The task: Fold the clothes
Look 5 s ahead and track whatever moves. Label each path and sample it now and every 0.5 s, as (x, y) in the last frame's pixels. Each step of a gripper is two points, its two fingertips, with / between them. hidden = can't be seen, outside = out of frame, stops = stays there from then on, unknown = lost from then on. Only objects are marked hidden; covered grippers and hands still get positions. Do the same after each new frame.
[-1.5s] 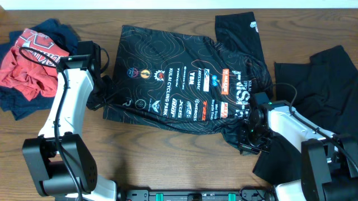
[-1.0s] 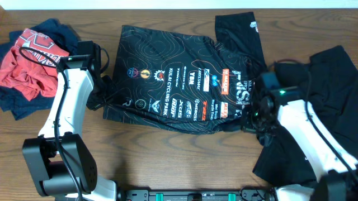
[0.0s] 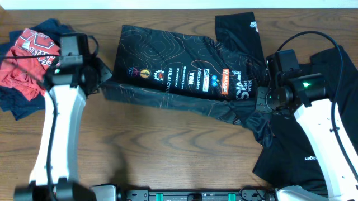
black cycling jersey with logos: (194, 71) (195, 71) (196, 70) (197, 69) (196, 69) (193, 73) (186, 84) (185, 87) (187, 85) (190, 79) (191, 78)
robot's left gripper: (98, 76)/(99, 75) (94, 80)/(95, 80) (96, 95)/(97, 95) (95, 85)/(96, 85) (95, 96)/(96, 96) (96, 113)/(97, 113) (100, 128)/(101, 128) (95, 132)/(95, 132) (99, 131)/(99, 130) (103, 116)/(104, 116) (105, 100)/(105, 100)
robot's right gripper: (266, 104)/(266, 104) (276, 93)/(276, 93) (277, 89)/(277, 89) (275, 79)/(275, 79) (279, 66)/(279, 66) (273, 82)/(273, 82) (248, 113)/(248, 113) (251, 138)/(251, 138) (256, 106)/(256, 106) (271, 84)/(271, 84) (255, 92)/(255, 92)

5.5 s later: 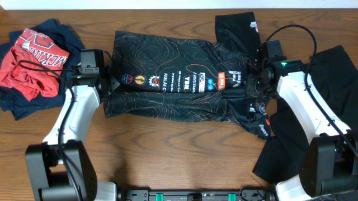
robot's left gripper: (105, 88)/(106, 88) (107, 83)/(107, 82) (106, 81)/(108, 79) (106, 81)/(109, 79) (106, 82)/(109, 80) (102, 87)/(121, 72) (123, 50)/(133, 47) (121, 63)/(130, 59) (122, 53)/(132, 49) (120, 52)/(130, 48) (111, 42)/(122, 37)
robot's right gripper: (255, 92)/(255, 92) (254, 85)/(254, 85) (255, 76)/(255, 76) (233, 87)/(233, 87) (214, 102)/(228, 103) (206, 95)/(224, 95) (220, 89)/(236, 88) (247, 61)/(266, 60) (236, 75)/(254, 73) (234, 59)/(259, 56) (235, 64)/(258, 60)

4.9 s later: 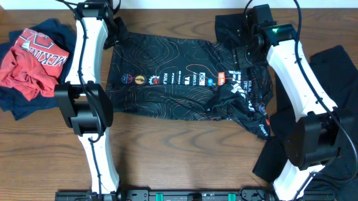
black cycling jersey with logos: (191, 77) (191, 77) (191, 77) (191, 77) (191, 77) (191, 77) (191, 77) (191, 77) (191, 80) (190, 83) (189, 86)
robot's left gripper: (112, 42)/(122, 37) (116, 55)/(127, 50) (113, 73)/(127, 68) (119, 81)/(131, 78) (124, 94)/(133, 91) (122, 118)/(138, 112) (119, 107)/(136, 100) (125, 98)/(126, 98) (127, 106)/(127, 105) (129, 124)/(130, 124) (131, 138)/(145, 128)
robot's right gripper: (236, 63)/(256, 60) (231, 67)/(254, 62) (234, 75)/(252, 72) (232, 92)/(248, 90) (227, 109)/(243, 107) (221, 113)/(227, 112) (228, 120)/(228, 120) (229, 128)/(229, 128) (226, 128)/(226, 128) (226, 105)/(226, 105) (223, 105)/(234, 103)

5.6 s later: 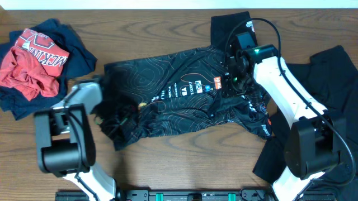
robot's left gripper: (124, 140)/(136, 126) (117, 144)/(128, 126) (104, 140)/(123, 121) (107, 115)/(128, 99) (107, 86)/(130, 72) (108, 74)/(131, 61) (111, 77)/(133, 65) (108, 77)/(130, 65) (102, 79)/(123, 67) (109, 75)/(119, 69) (113, 74)/(114, 73)
robot's right gripper: (223, 95)/(234, 93) (222, 94)/(235, 91) (220, 92)/(236, 88) (221, 85)/(242, 80) (245, 57)/(270, 54) (251, 61)/(276, 56) (250, 23)/(276, 16) (245, 38)/(268, 32) (245, 39)/(268, 32) (249, 42)/(252, 41) (249, 45)/(249, 45)

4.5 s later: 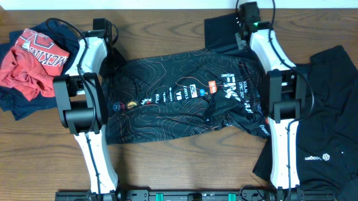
black cycling jersey with logos: (186, 92) (187, 92) (187, 94) (188, 96) (188, 99) (188, 102) (188, 105) (187, 107) stops
robot's left gripper: (109, 75)/(119, 69) (113, 74)/(114, 73) (114, 82)/(115, 81) (111, 76)/(112, 76) (111, 78)/(111, 78) (106, 82)/(106, 81) (115, 86)/(115, 85) (112, 86)/(113, 86) (111, 86)/(112, 86) (104, 78)/(108, 76) (102, 92)/(110, 88)
robot's right gripper: (249, 42)/(252, 41) (249, 45)/(249, 45) (247, 52)/(247, 52) (248, 43)/(248, 43) (249, 43)/(249, 43) (250, 60)/(250, 60) (235, 85)/(235, 85) (236, 95)/(236, 95) (238, 113)/(249, 113) (238, 103)/(252, 102) (238, 93)/(254, 92)

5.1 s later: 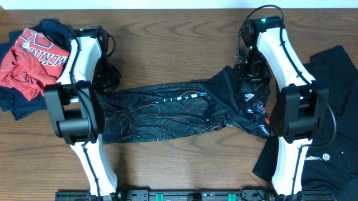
robot's left gripper: (104, 95)/(112, 91) (107, 101)/(116, 97) (105, 97)/(106, 96) (105, 97)/(106, 97) (107, 96)/(107, 96) (120, 110)/(120, 110) (129, 134)/(130, 134) (114, 126)/(130, 118) (101, 127)/(123, 115) (104, 123)/(123, 113) (116, 110)/(117, 110)
robot's right gripper: (238, 91)/(255, 90) (238, 87)/(256, 85) (235, 86)/(255, 83) (234, 86)/(256, 83) (231, 83)/(256, 79) (232, 85)/(257, 81) (232, 86)/(258, 82) (230, 84)/(257, 79) (228, 97)/(250, 94) stops

